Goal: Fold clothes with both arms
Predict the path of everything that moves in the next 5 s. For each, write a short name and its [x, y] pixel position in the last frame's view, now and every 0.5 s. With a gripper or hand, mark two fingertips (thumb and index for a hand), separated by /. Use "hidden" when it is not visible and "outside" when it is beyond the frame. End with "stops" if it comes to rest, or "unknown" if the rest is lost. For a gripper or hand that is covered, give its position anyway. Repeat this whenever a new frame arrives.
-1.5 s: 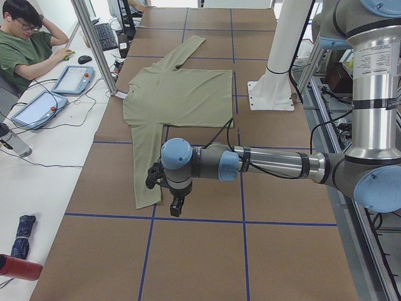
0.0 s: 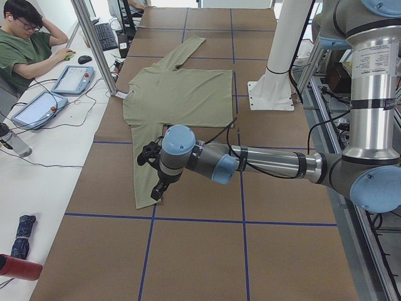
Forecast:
robot's left gripper: [159, 197]/[172, 179] [150, 190]/[166, 174] stops
robot's right gripper: [198, 4]/outside [196, 1]/outside [191, 12]/[191, 8] [189, 31]/[191, 27] [191, 36]/[193, 33] [193, 37]/[194, 34] [193, 37]/[195, 34] [194, 38]/[195, 35] [194, 38]/[194, 37] [191, 34]/[191, 34] [185, 23]/[185, 23]

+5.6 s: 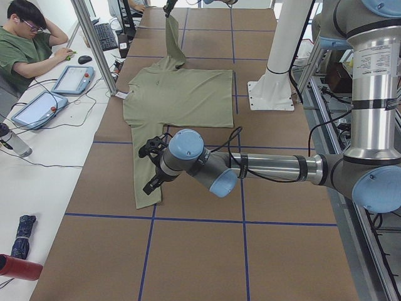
human hand on the left: [67, 50]/[73, 52] [56, 46]/[60, 50] [42, 47]/[47, 51] [36, 46]/[41, 50] stops
human hand on the right: outside [31, 6]/[27, 1] [36, 32]/[33, 28] [39, 45]/[36, 42] [38, 46]/[35, 42] [38, 46]/[34, 42] [38, 46]/[34, 42] [38, 46]/[34, 42] [38, 44]/[35, 40] [38, 41]/[36, 36] [38, 38]/[35, 32]
robot's left gripper: [149, 190]/[167, 175] [150, 190]/[167, 175] [150, 191]/[167, 175] [150, 191]/[167, 176] [150, 191]/[167, 175] [149, 190]/[166, 174] [146, 179]/[161, 163] [148, 171]/[162, 156] [153, 183]/[166, 170] [159, 201]/[170, 188] [163, 202]/[174, 192]
robot's right gripper: [168, 18]/[168, 17] [148, 37]/[148, 37] [144, 64]/[144, 64] [148, 77]/[148, 77] [152, 83]/[153, 82] [147, 83]/[155, 77] [139, 62]/[146, 55] [144, 28]/[146, 21] [160, 1]/outside outside outside

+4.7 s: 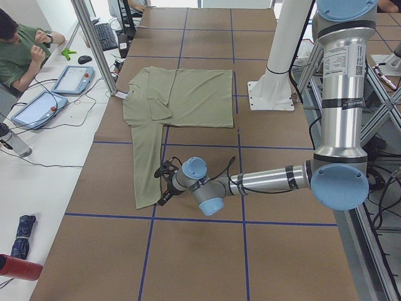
olive green long-sleeve shirt: [170, 110] [170, 110] [170, 110] [170, 110] [170, 110] [170, 110] [171, 108] [172, 106] [172, 105] [175, 102] [177, 99]
robot's left gripper: [162, 202]/[173, 190] [162, 203]/[172, 192] [157, 201]/[167, 194] [155, 203]/[165, 196] [155, 202]/[162, 197] [156, 203]/[162, 198] [157, 202]/[161, 199] [152, 192]/[152, 192] [132, 150]/[132, 150] [133, 96]/[133, 96] [152, 67]/[152, 67]
robot's right gripper: outside outside outside outside outside outside outside outside [186, 0]/outside stops

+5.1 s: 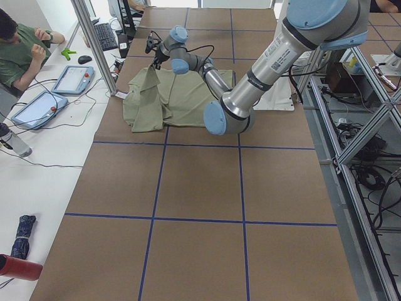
human hand on the left: [38, 45]/[43, 49] [39, 45]/[45, 49] [40, 45]/[45, 49] [39, 45]/[44, 48] [38, 45]/[43, 48] [38, 45]/[43, 48] [38, 45]/[43, 48] [38, 45]/[43, 48] [42, 47]/[47, 51] [48, 52]/[53, 57] [52, 55]/[57, 61]
human hand on the right: [38, 36]/[34, 31] [31, 18]/[27, 13] [28, 10]/[24, 5] [33, 23]/[29, 19] [37, 37]/[33, 33] [40, 45]/[36, 41] [40, 45]/[37, 41] [41, 45]/[37, 41] [40, 39]/[36, 35] [31, 27]/[26, 23] [22, 20]/[17, 16]
robot's left gripper: [155, 66]/[155, 66] [172, 65]/[172, 64] [179, 62]/[179, 61] [179, 64]/[181, 58] [165, 80]/[171, 69] [156, 100]/[165, 89] [147, 118]/[159, 107] [146, 122]/[159, 111] stops
robot's right gripper: [187, 0]/outside outside outside outside [178, 12]/[176, 7] [171, 41]/[170, 34] [170, 68]/[171, 59] [174, 85]/[175, 75] [177, 87]/[176, 80] [178, 88]/[178, 82] [177, 85]/[177, 85]

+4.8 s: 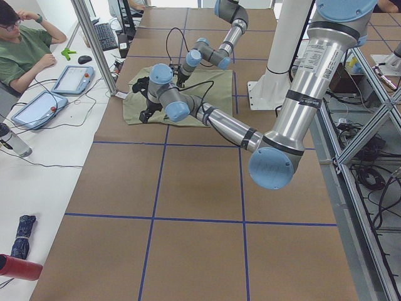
human hand on the right: [22, 19]/[16, 14] [22, 23]/[17, 17] [23, 26]/[18, 20] [22, 26]/[18, 19] [22, 26]/[18, 20] [22, 27]/[18, 20] [23, 27]/[18, 21] [23, 27]/[19, 21] [22, 28]/[18, 21] [21, 28]/[16, 21] [19, 28]/[14, 20]
robot's left gripper: [146, 122]/[159, 111] [146, 122]/[159, 111] [147, 120]/[159, 109] [147, 120]/[159, 109] [150, 115]/[161, 103] [177, 106]/[183, 92] [209, 109]/[209, 94] [226, 116]/[222, 104] [229, 124]/[225, 113] [229, 127]/[226, 117] [230, 129]/[227, 118]
robot's right gripper: [178, 86]/[178, 85] [172, 79]/[172, 79] [166, 68]/[166, 68] [165, 68]/[164, 66] [167, 69]/[167, 62] [187, 54]/[189, 50] [210, 52]/[214, 51] [217, 53]/[222, 53] stops

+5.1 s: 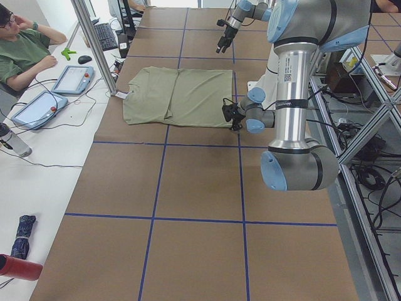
olive green long-sleeve shirt: [179, 97] [178, 97] [178, 97] [177, 96] [176, 95] [175, 95] [175, 95] [178, 94] [185, 91] [191, 91] [191, 95]
robot's left gripper: [230, 129]/[227, 118] [230, 127]/[227, 118] [229, 121]/[229, 120] [230, 110]/[230, 109] [230, 106]/[230, 105] [230, 105]/[230, 104] [230, 105]/[230, 104] [230, 105]/[230, 104] [233, 97]/[233, 96] [247, 71]/[247, 70] [234, 73]/[234, 73]
robot's right gripper: [217, 54]/[222, 54] [217, 54]/[223, 54] [219, 57]/[224, 56] [225, 63]/[229, 61] [227, 70]/[232, 68] [227, 72]/[231, 70] [227, 73]/[231, 70] [228, 72]/[228, 72] [228, 62]/[228, 62] [238, 36]/[238, 36] [227, 38]/[227, 38]

